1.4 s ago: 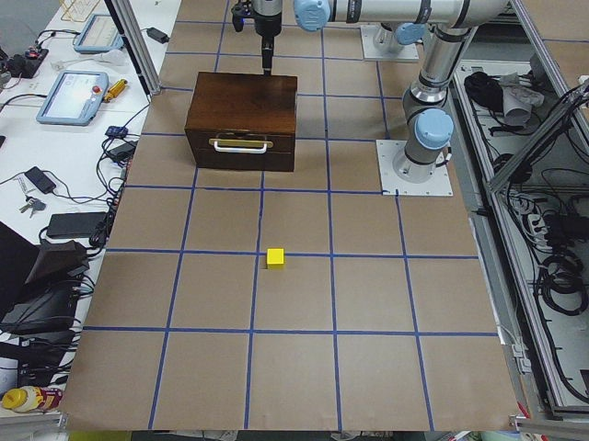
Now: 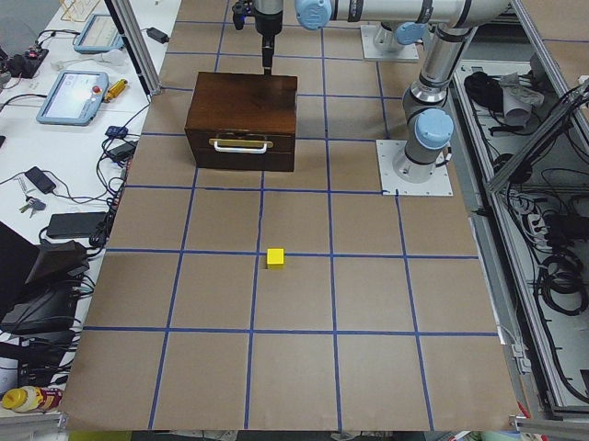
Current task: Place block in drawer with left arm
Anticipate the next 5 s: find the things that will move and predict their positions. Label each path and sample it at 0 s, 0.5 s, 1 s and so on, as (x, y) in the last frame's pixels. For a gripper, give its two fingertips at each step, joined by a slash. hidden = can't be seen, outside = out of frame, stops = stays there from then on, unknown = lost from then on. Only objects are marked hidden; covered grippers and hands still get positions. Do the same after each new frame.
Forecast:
robot's left gripper: (268, 75)/(270, 57) (266, 82)/(267, 63) (267, 112)/(264, 91) (270, 159)/(269, 134) (269, 187)/(272, 161) (260, 202)/(263, 175) (246, 197)/(247, 170) (237, 183)/(238, 156) (235, 173)/(237, 146) stops

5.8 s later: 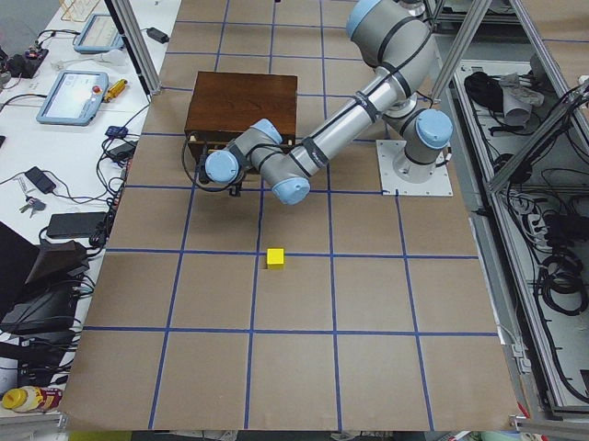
wooden drawer with white handle: (240, 150) (240, 155) (239, 159) (239, 161) stops
robot's left gripper: (240, 187)/(242, 161) (243, 199)/(244, 173) (245, 209)/(245, 182) (247, 217)/(246, 190) (248, 221)/(247, 193) (251, 212)/(251, 184) (279, 180)/(278, 150) (290, 148)/(287, 119) (271, 104)/(269, 82) (264, 80)/(264, 61) (264, 78)/(265, 59)

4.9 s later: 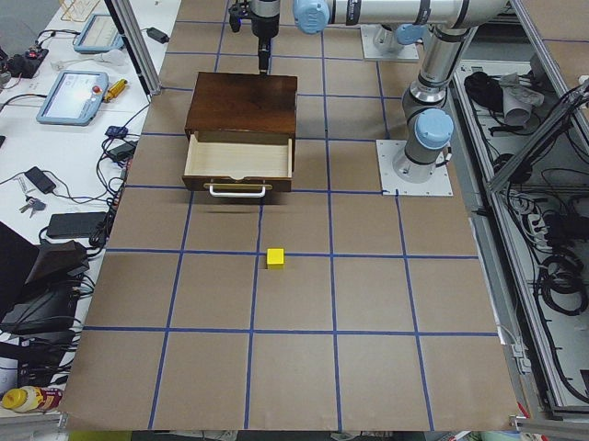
robot's left gripper: (264, 78)/(265, 60) (263, 77)/(265, 59) (256, 100)/(262, 80) (255, 143)/(268, 121) (261, 190)/(284, 171) (257, 225)/(286, 217) (256, 242)/(285, 241) (262, 252)/(290, 251) (266, 259)/(293, 257) stops

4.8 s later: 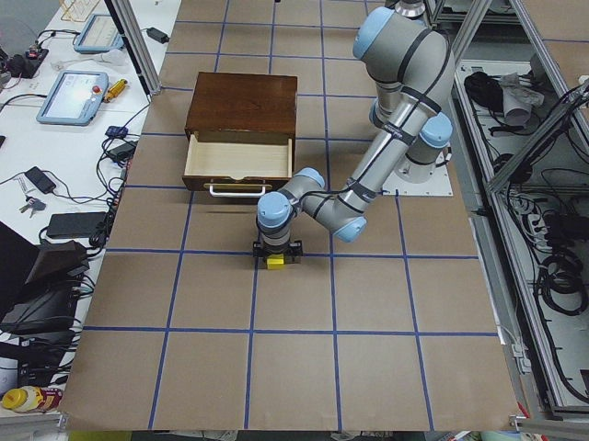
yellow block: (275, 258) (275, 258) (276, 259) (277, 260) (275, 260) (266, 239) (255, 211) (244, 175) (239, 154) (247, 160) (249, 161)
robot's left gripper: (266, 259)/(292, 259) (266, 260)/(291, 259) (270, 261)/(286, 261) (270, 261)/(286, 260) (269, 260)/(285, 260) (264, 247)/(281, 247) (246, 214)/(265, 214) (235, 175)/(253, 175) (232, 154)/(248, 154) (244, 163)/(259, 162) (241, 162)/(261, 161)

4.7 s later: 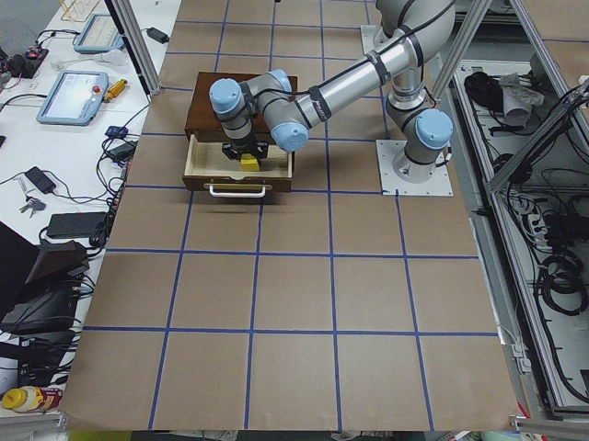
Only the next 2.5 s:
robot's left gripper: (245, 164)/(260, 163) (237, 158)/(263, 157) (245, 133)/(274, 131) (259, 116)/(287, 108) (257, 94)/(278, 80) (259, 80)/(268, 62)

